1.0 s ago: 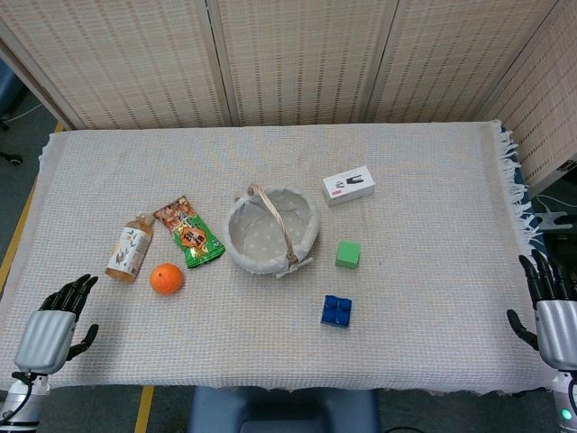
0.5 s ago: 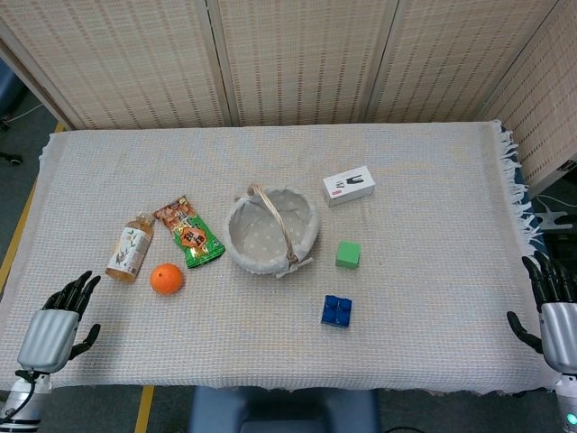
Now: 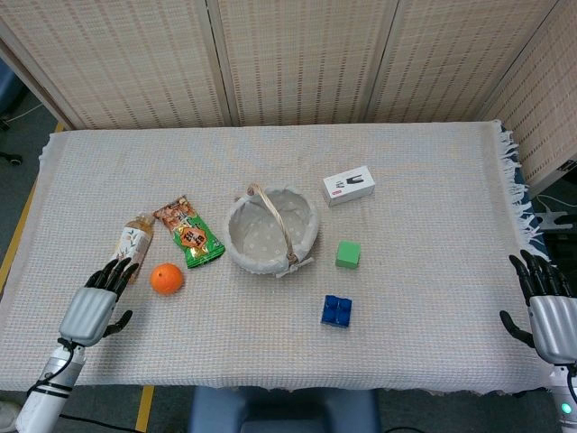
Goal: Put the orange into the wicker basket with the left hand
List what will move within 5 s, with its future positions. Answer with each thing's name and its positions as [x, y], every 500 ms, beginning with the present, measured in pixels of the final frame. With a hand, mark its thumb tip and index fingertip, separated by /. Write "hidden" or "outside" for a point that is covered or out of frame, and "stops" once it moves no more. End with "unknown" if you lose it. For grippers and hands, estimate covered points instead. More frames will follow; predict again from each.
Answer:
orange: [166, 279] [166, 279] [168, 279] [169, 278] [161, 262] [187, 234] [221, 227] [221, 215] [223, 208] [259, 218] [268, 220]
cloth-lined wicker basket: [271, 230] [271, 230] [271, 230] [271, 230] [271, 230] [271, 230] [276, 227] [286, 226] stops
left robot hand: [130, 312]/[138, 264] [151, 301]/[158, 257] [164, 297]/[170, 253] [166, 294]/[171, 260] [159, 278]/[164, 244] [179, 250]/[189, 213] [211, 242]/[225, 207] [215, 232]/[224, 194] [219, 226]/[225, 188] [259, 238]/[260, 198] [266, 240]/[268, 198]
right robot hand: [502, 312]/[511, 256] [502, 312]/[511, 255] [501, 313]/[509, 256] [501, 314]/[508, 257] [501, 314]/[508, 258] [501, 316]/[508, 259] [504, 316]/[511, 259] [499, 318]/[503, 261] stops

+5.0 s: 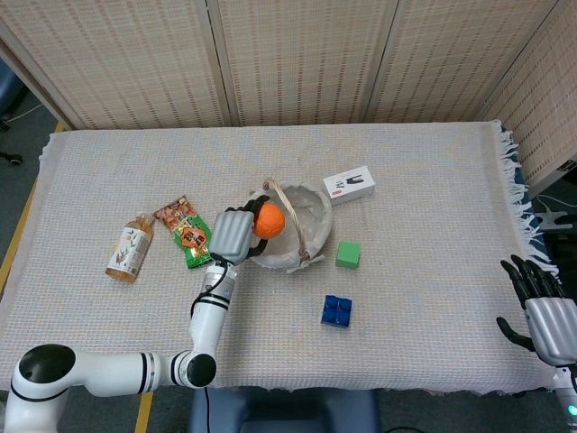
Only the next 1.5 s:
orange: [268, 220] [283, 233] [300, 218] [299, 219]
left robot hand: [266, 240]/[268, 198] [267, 244]/[267, 194] [209, 248]/[216, 203] [151, 262]/[160, 222]

